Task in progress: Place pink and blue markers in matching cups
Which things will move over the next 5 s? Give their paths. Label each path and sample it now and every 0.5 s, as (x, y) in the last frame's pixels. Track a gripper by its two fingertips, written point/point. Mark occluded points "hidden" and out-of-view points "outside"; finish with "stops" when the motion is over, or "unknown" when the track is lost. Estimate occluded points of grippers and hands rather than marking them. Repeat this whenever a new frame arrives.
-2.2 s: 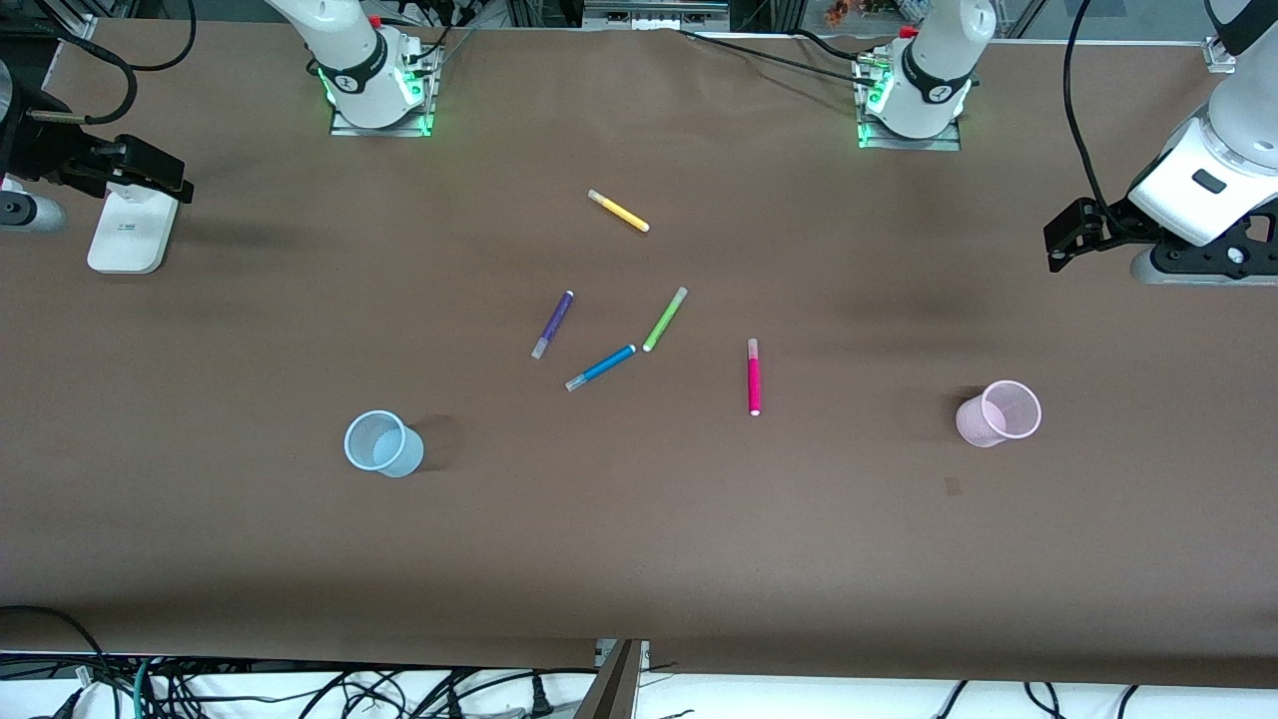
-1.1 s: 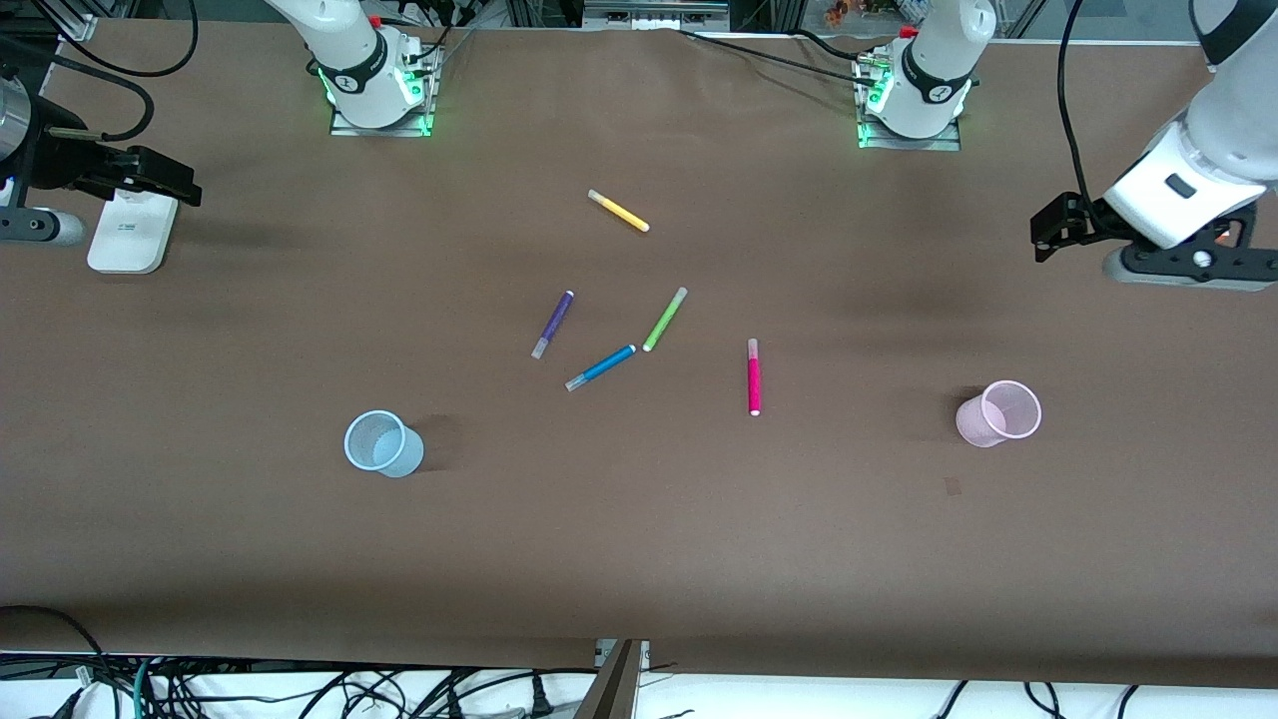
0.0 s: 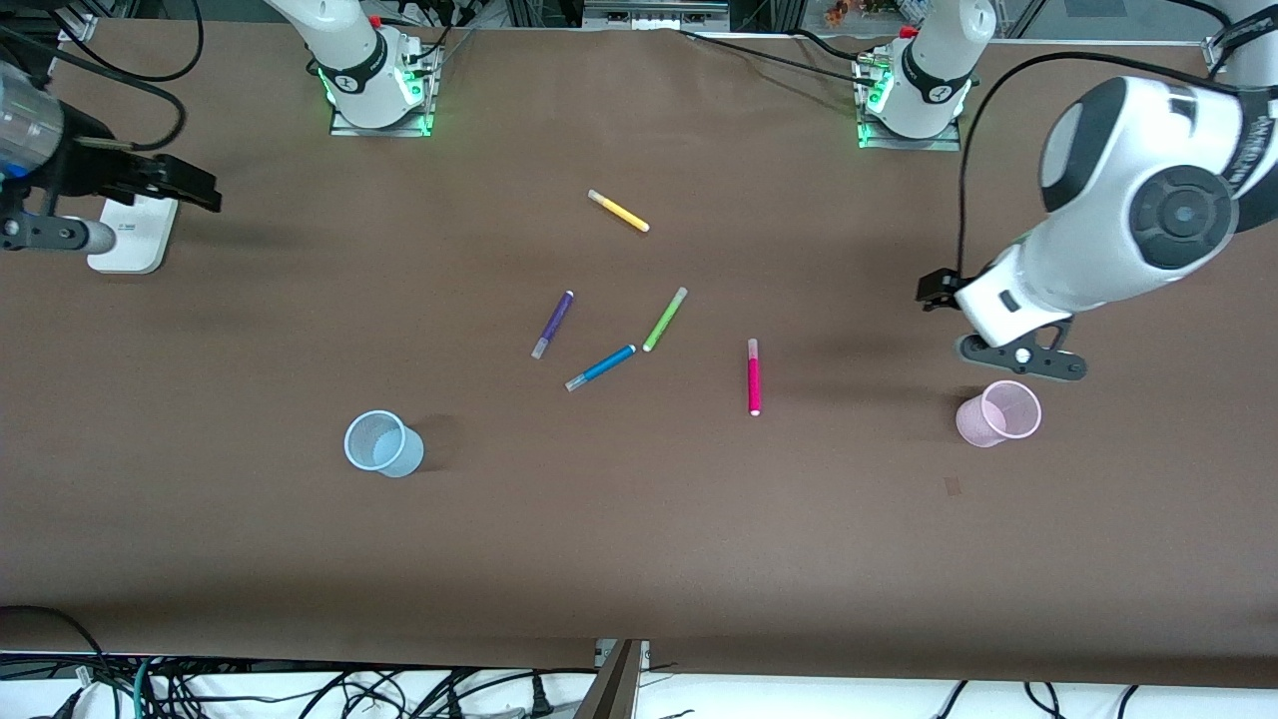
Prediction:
blue marker: (601, 367) (601, 367) (601, 367) (601, 367) (601, 367) (601, 367) (601, 367) (601, 367) (599, 374) (556, 380) (459, 386)
pink marker: (753, 377) (753, 377) (753, 377) (753, 377) (753, 377) (754, 378) (771, 379) (801, 379) hidden hidden hidden
robot's left gripper: (927, 304)/(995, 318) (857, 333)/(921, 342) (778, 355)/(835, 366) (744, 359)/(794, 370) (736, 348)/(785, 359) (744, 350)/(768, 356) (759, 359)/(769, 362) (830, 349)/(840, 353) (986, 336)/(996, 343) (1106, 362)/(1115, 372) (1079, 362)/(1086, 372)
robot's right gripper: (137, 199)/(216, 205) (300, 265)/(365, 290) (454, 325)/(499, 364) (511, 345)/(550, 383) (529, 346)/(565, 385) (560, 356)/(593, 394) (579, 359)/(608, 395) (585, 362)/(609, 393) (596, 372)/(607, 385) (562, 388)/(568, 395) (440, 383)/(447, 389)

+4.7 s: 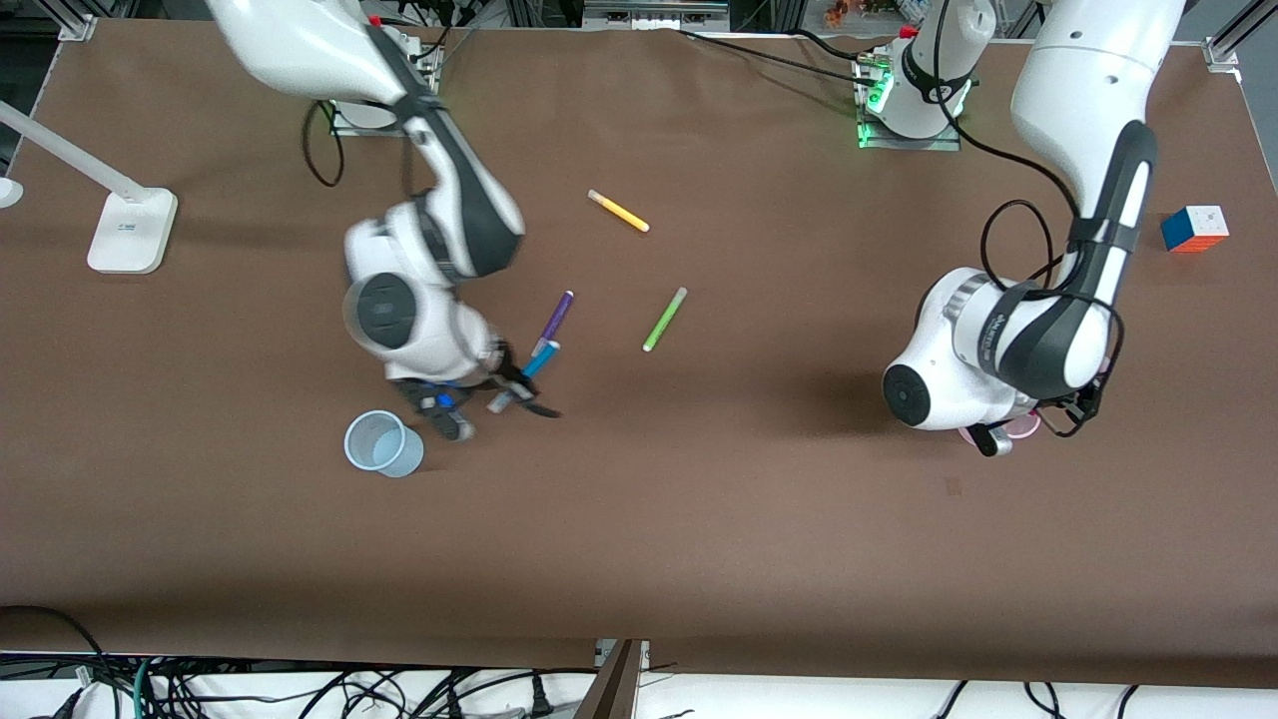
blue marker: (523, 377) (414, 392) (384, 418) (380, 424) (392, 429) (388, 438) stops
robot's left gripper: (1091, 364)/(1100, 374) (1071, 364)/(1078, 374) (1061, 366)/(1076, 383) (1026, 353)/(1073, 397) (997, 354)/(1053, 389) (1024, 383)/(1092, 418) (1065, 373)/(1150, 393) (1099, 319)/(1186, 325) (1073, 272)/(1156, 276) (1066, 268)/(1148, 272) (1063, 268)/(1145, 272)
robot's right gripper: (518, 379)/(526, 386) (402, 395)/(408, 402) (385, 418)/(387, 426) (382, 420)/(382, 428) (388, 418)/(388, 431) (377, 398)/(377, 438) (301, 366)/(326, 398) (181, 336)/(236, 357) (97, 230)/(167, 248) (119, 218)/(193, 233) (120, 214)/(194, 229)

